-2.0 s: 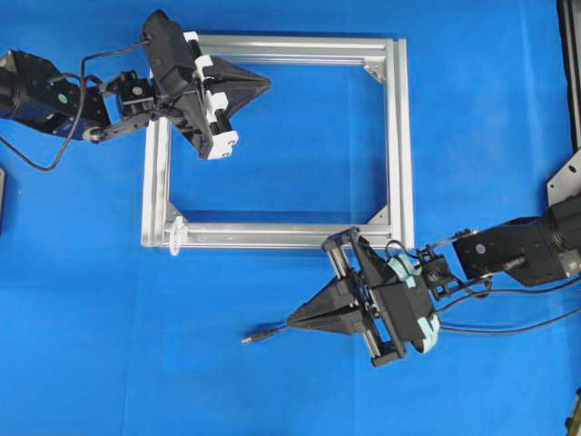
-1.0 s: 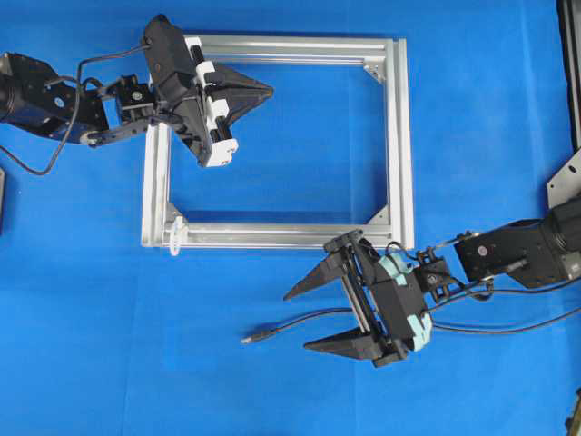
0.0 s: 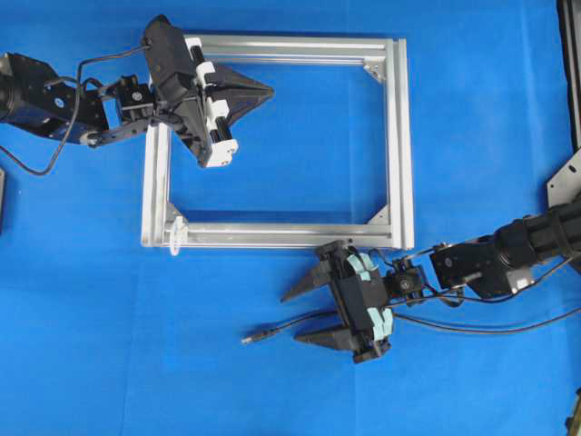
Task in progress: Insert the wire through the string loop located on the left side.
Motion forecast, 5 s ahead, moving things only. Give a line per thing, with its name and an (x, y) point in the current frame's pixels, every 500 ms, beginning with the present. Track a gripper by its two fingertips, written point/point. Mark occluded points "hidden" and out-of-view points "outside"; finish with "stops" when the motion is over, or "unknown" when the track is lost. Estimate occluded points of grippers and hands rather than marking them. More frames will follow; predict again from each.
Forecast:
black wire with plug: (414, 322) (413, 319) (410, 317) (410, 314) (410, 313) (410, 312) (403, 271) (394, 269) (383, 275) (378, 276) (378, 276)
robot's left gripper: (273, 89)/(274, 93) (273, 89)/(275, 93) (273, 90)/(274, 94) (273, 92)/(274, 96) (273, 93)/(275, 97) (273, 95)/(275, 98) (275, 100)/(276, 104) stops
robot's right gripper: (297, 342)/(286, 302) (292, 323)/(291, 322) (291, 322)/(290, 321) (293, 320)/(293, 319) (294, 320)/(293, 319) (293, 319)/(293, 318) (280, 254)/(280, 253) (272, 240)/(272, 239) (239, 254)/(239, 253) (234, 247)/(234, 246) (234, 247)/(234, 246)

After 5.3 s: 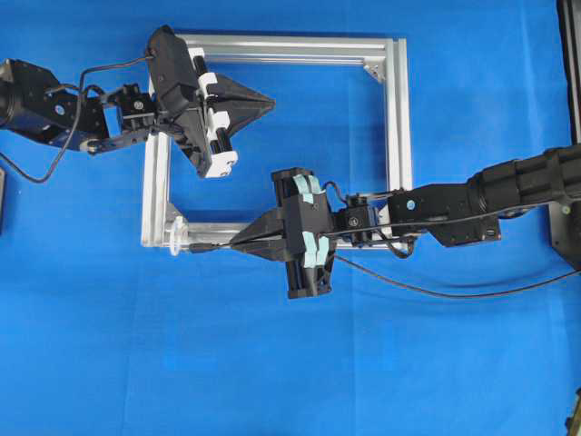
black wire with plug: (378, 276) (377, 276) (373, 275) (362, 274) (352, 278) stops
robot's left gripper: (275, 102)/(276, 105) (275, 101)/(276, 105) (275, 104)/(276, 107) (276, 108)/(277, 111) (276, 108)/(277, 112) (270, 109)/(271, 113) (199, 126)/(200, 130) (151, 134)/(151, 138) (151, 218)/(151, 222) (153, 212)/(150, 234) (156, 199)/(146, 259)
robot's right gripper: (234, 248)/(234, 246) (234, 247)/(234, 246) (226, 247)/(226, 246) (201, 243)/(201, 242) (182, 247)/(182, 246) stops

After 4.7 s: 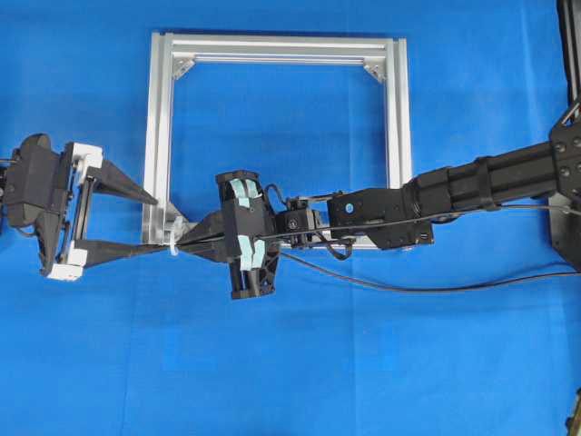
black wire with plug: (351, 279) (351, 279) (351, 279) (351, 279) (351, 278) (348, 278) (335, 278) (320, 279) (320, 280) (321, 279) (326, 277)
robot's left gripper: (156, 198)/(148, 253) (159, 207)/(149, 266) (170, 219)/(161, 275) (170, 223)/(162, 271) (168, 243)/(167, 250) (169, 238)/(168, 245) (134, 236)/(132, 243) (100, 234)/(99, 240) (102, 234)/(101, 240) (103, 219)/(97, 256) (105, 214)/(97, 260)
robot's right gripper: (179, 247)/(178, 246) (179, 246)/(179, 245) (178, 245)/(178, 244) (178, 245)/(178, 244) (178, 244)/(178, 243) (181, 269)/(180, 221) (213, 276)/(210, 217) (241, 274)/(237, 215) stops

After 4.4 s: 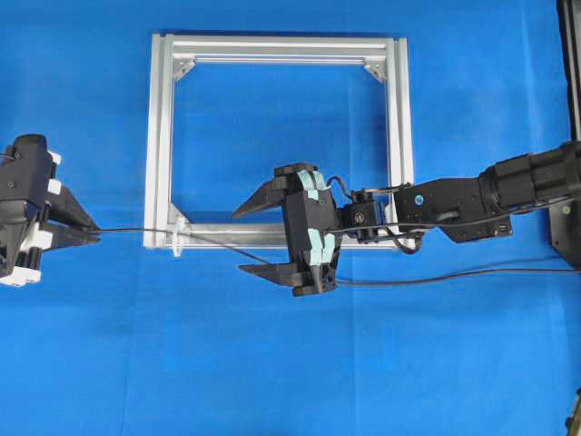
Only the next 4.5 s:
black wire with plug: (320, 280) (324, 278) (329, 276) (334, 273) stops
robot's left gripper: (102, 230)/(99, 245) (104, 214)/(96, 260) (114, 205)/(103, 255) (116, 199)/(102, 251) (117, 191)/(105, 243) stops
robot's right gripper: (239, 274)/(235, 215) (239, 274)/(235, 215) (236, 266)/(232, 200) (240, 262)/(235, 194) stops

